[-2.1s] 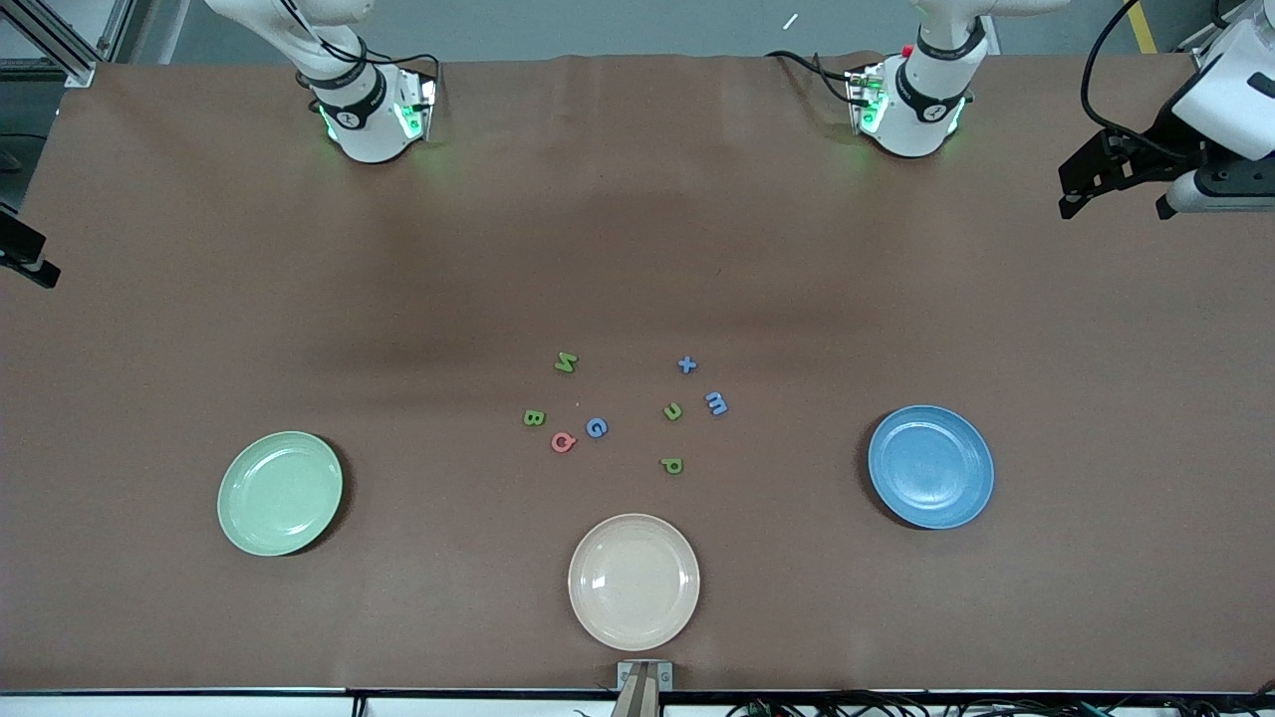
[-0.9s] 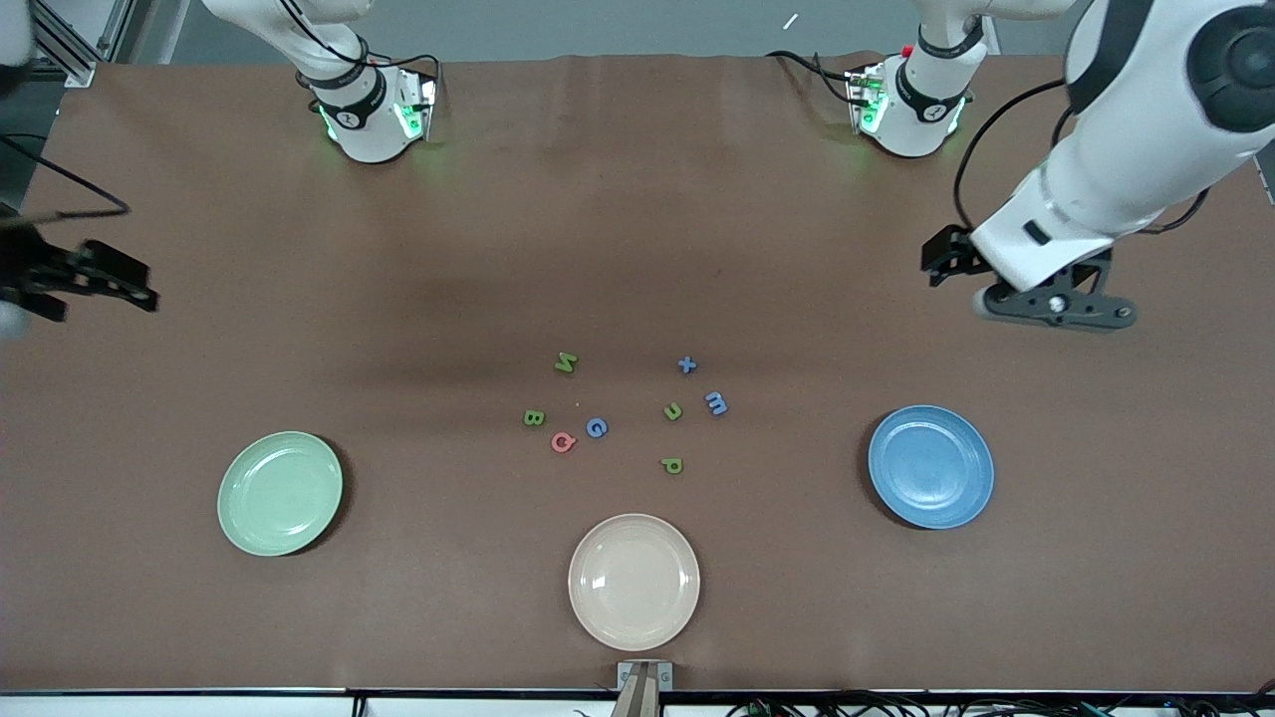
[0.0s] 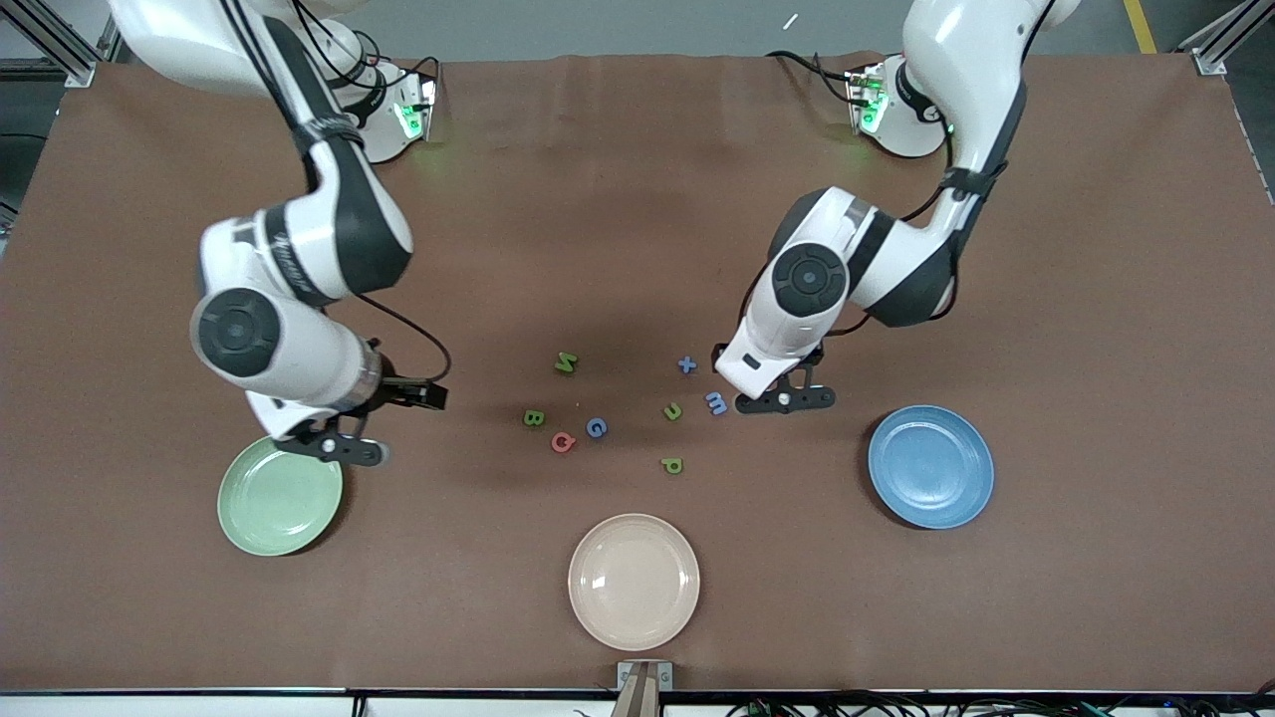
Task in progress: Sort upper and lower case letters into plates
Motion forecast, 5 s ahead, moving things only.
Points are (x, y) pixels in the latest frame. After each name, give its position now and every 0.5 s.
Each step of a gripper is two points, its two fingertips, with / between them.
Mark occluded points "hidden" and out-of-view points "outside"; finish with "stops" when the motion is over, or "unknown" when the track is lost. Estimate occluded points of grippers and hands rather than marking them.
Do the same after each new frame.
green letter N: (566, 363) (566, 363) hidden hidden hidden hidden hidden hidden hidden hidden (291, 488)
blue letter m: (715, 402) (715, 402) hidden hidden hidden hidden hidden hidden hidden hidden (914, 470)
robot's left gripper: (728, 373)/(783, 368) (711, 392)/(751, 380) (706, 409)/(739, 396) (705, 411)/(731, 401) (732, 431)/(746, 425) (872, 480)/(888, 475) (913, 482)/(938, 473) (816, 471)/(869, 456) (751, 474)/(801, 463) (709, 481)/(754, 476) (692, 475)/(737, 474)
robot's right gripper: (375, 392)/(436, 402) (474, 385)/(526, 403) (523, 365)/(570, 385) (536, 353)/(581, 372) (548, 353)/(585, 369) (561, 359)/(577, 366) (510, 384)/(528, 391) (398, 438)/(418, 440) (297, 461)/(319, 457) (265, 481)/(287, 476) (258, 498)/(311, 484)

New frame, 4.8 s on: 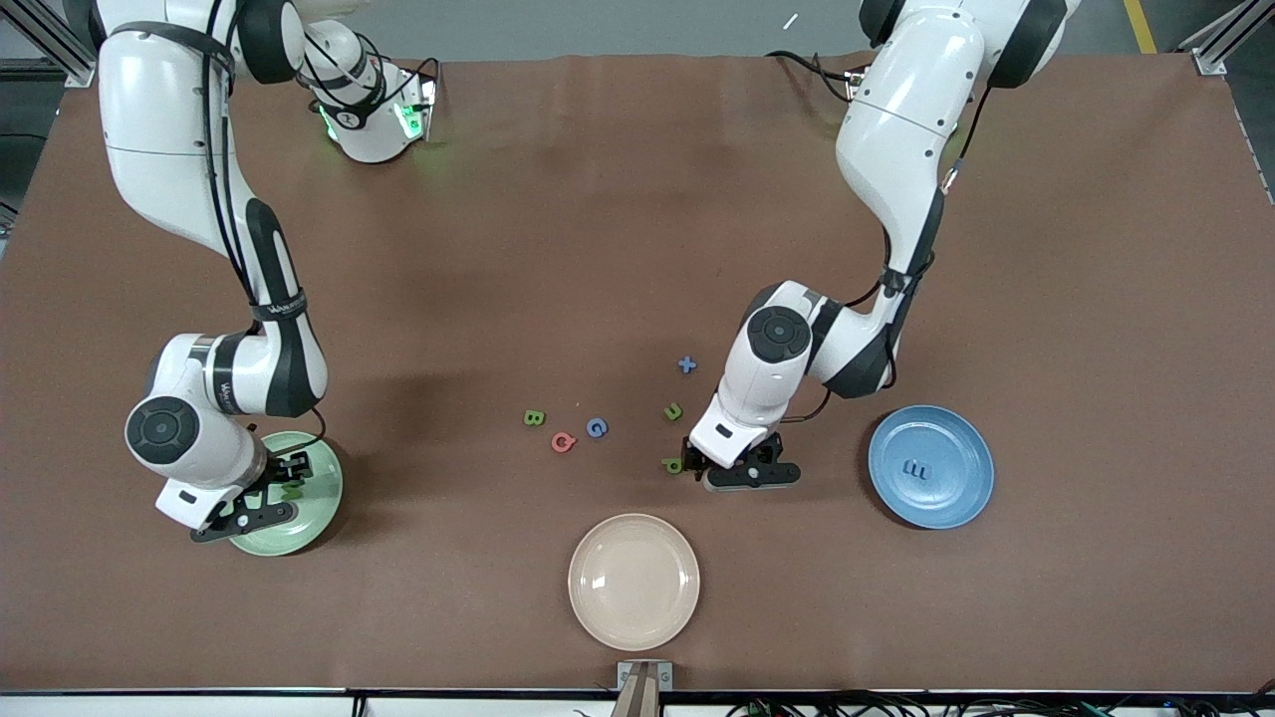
green letter B: (534, 416) (534, 416) (534, 416) (534, 416) (534, 416) (534, 416) (534, 416) (534, 416) hidden (373, 466) (349, 472)
robot's left gripper: (697, 477)/(741, 475) (687, 481)/(732, 482) (677, 487)/(719, 493) (658, 481)/(700, 489) (656, 479)/(688, 490) (656, 472)/(684, 482) (656, 471)/(684, 481) (657, 471)/(683, 481) (659, 473)/(683, 480) (657, 465)/(681, 469) (659, 458)/(683, 461)
robot's right gripper: (256, 491)/(296, 481) (298, 483)/(356, 471) (416, 429)/(472, 433) (490, 395)/(543, 400) (504, 406)/(554, 416) (511, 407)/(555, 417) (518, 411)/(548, 418) (525, 413)/(543, 417) (497, 426)/(516, 430) (381, 459)/(402, 459) (290, 479)/(312, 474)

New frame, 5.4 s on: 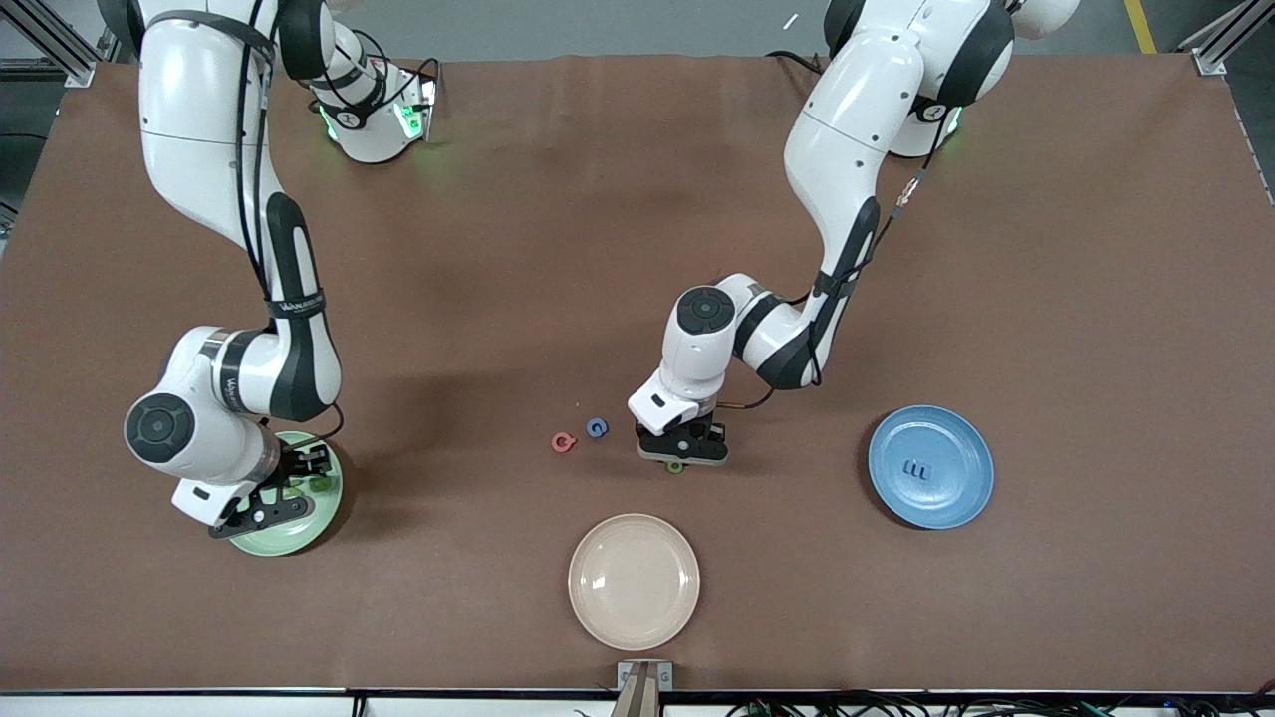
robot's left gripper: (659, 458)/(684, 461) (659, 458)/(683, 461) (651, 456)/(685, 460) (653, 457)/(682, 460) (654, 457)/(682, 461) (655, 458)/(682, 462) (660, 463)/(687, 466) (660, 463)/(687, 466) (663, 465)/(683, 468) (665, 469)/(686, 471) (725, 489)/(747, 488)
robot's right gripper: (287, 482)/(318, 474) (290, 488)/(337, 473) (361, 468)/(407, 460) (439, 438)/(484, 439) (501, 425)/(543, 437) (526, 430)/(565, 445) (545, 440)/(585, 453) (546, 440)/(585, 450) (547, 440)/(581, 447) stops

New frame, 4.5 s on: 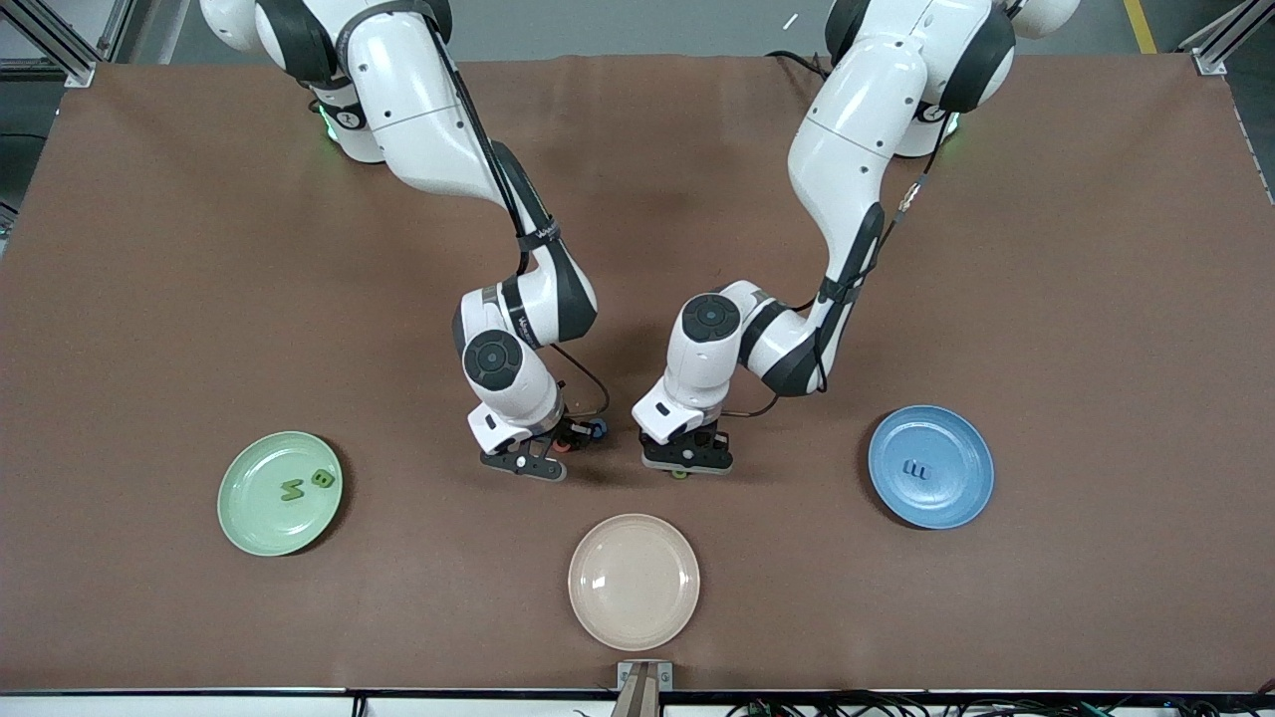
red letter Q: (564, 442) (557, 444) (462, 468) (353, 486) (280, 490) hidden hidden (265, 496) stops
green letter p: (677, 470) hidden hidden hidden hidden (938, 500) (938, 500) (938, 500) hidden hidden hidden
robot's left gripper: (665, 468)/(685, 470) (722, 489)/(744, 488) (853, 478)/(875, 473) (917, 482)/(946, 476) (842, 476)/(899, 466) (701, 435)/(749, 425) (659, 425)/(693, 410) (658, 418)/(682, 407) (675, 413)/(687, 407) (749, 462)/(762, 454) (911, 467)/(927, 462)
robot's right gripper: (553, 439)/(576, 444) (549, 439)/(573, 443) (464, 467)/(487, 469) (344, 485)/(370, 480) (244, 486)/(269, 478) (242, 497)/(289, 478) (306, 497)/(362, 479) (370, 481)/(421, 468) (449, 454)/(499, 448) (514, 431)/(564, 441) (562, 424)/(611, 434)

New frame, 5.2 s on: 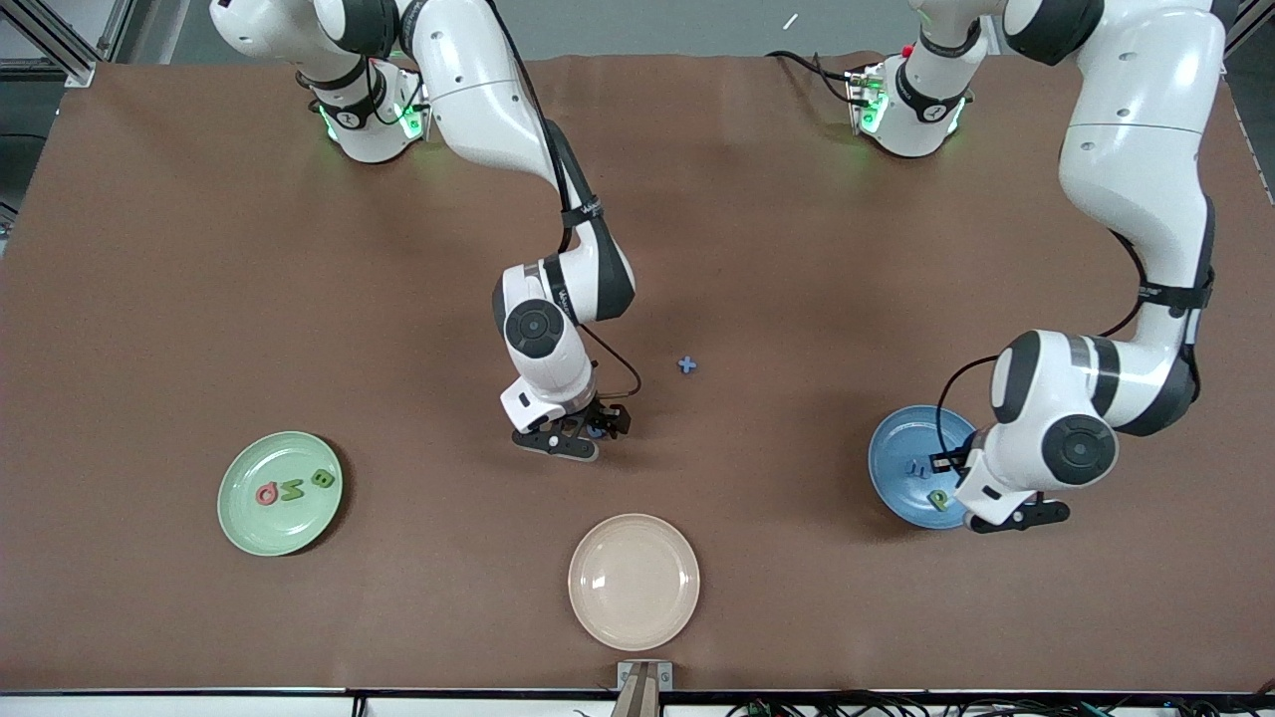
blue letter G: (596, 426) hidden hidden hidden hidden hidden hidden hidden hidden hidden (287, 468)
robot's left gripper: (950, 460)/(965, 458) (931, 458)/(976, 453) (835, 446)/(889, 429) (778, 433)/(829, 409) (730, 434)/(777, 406) (673, 413)/(718, 387) (676, 392)/(711, 365) (676, 380)/(699, 356) (680, 376)/(695, 360) (728, 424)/(739, 414) (843, 475)/(858, 469)
robot's right gripper: (565, 424)/(614, 433) (571, 428)/(610, 432) (584, 431)/(604, 433) (540, 448)/(559, 450) (452, 469)/(473, 467) (354, 485)/(376, 478) (271, 489)/(291, 478) (269, 480)/(296, 462) (228, 509)/(279, 475) (174, 487)/(237, 463) (156, 436)/(225, 427)

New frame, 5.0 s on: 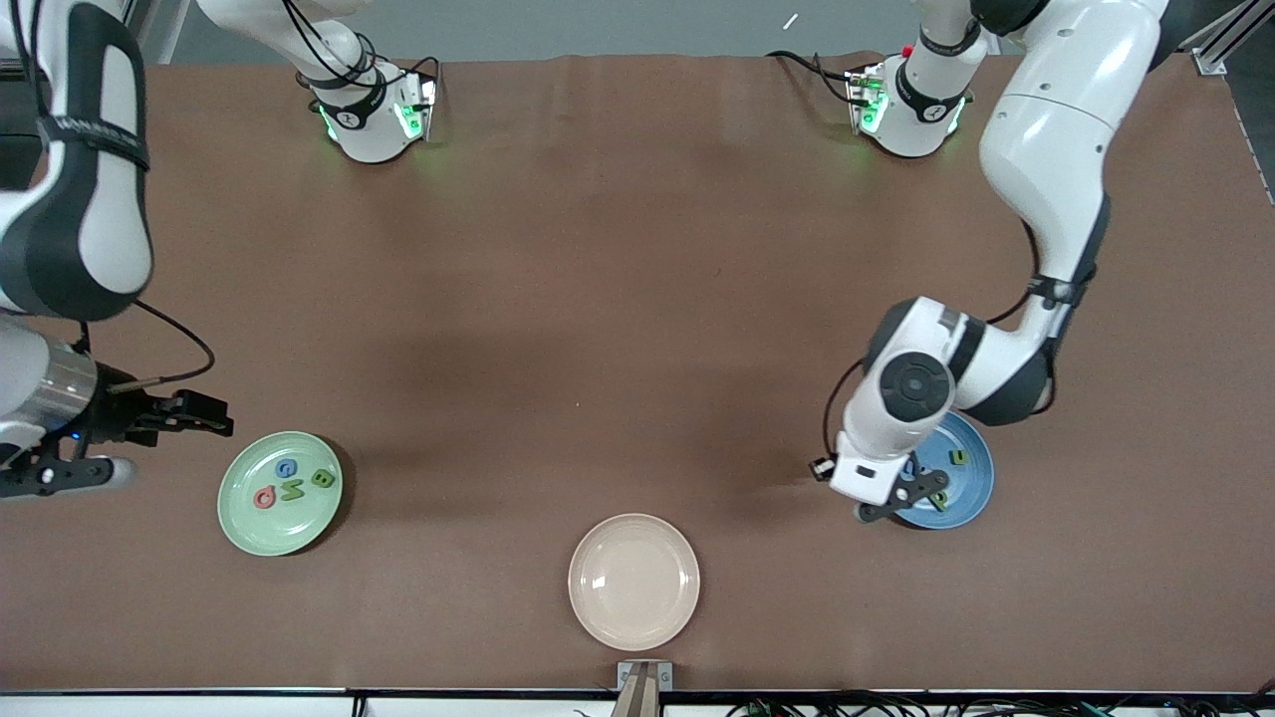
robot's left gripper: (838, 474)/(853, 468) (957, 485)/(973, 483) (935, 466)/(951, 466) (941, 466)/(999, 465) (986, 440)/(1064, 434) (1007, 378)/(1087, 366) (1045, 302)/(1130, 294) (1093, 249)/(1182, 241) (1087, 243)/(1176, 236) (1070, 247)/(1158, 243) (1077, 255)/(1165, 249)
robot's right gripper: (157, 438)/(227, 429) (108, 350)/(178, 346) (102, 300)/(179, 299) (96, 299)/(173, 299) (59, 284)/(142, 284) (44, 279)/(129, 279) (28, 277)/(115, 279) (15, 276)/(104, 278) (12, 275)/(101, 277) (8, 285)/(94, 290) (16, 289)/(101, 294)

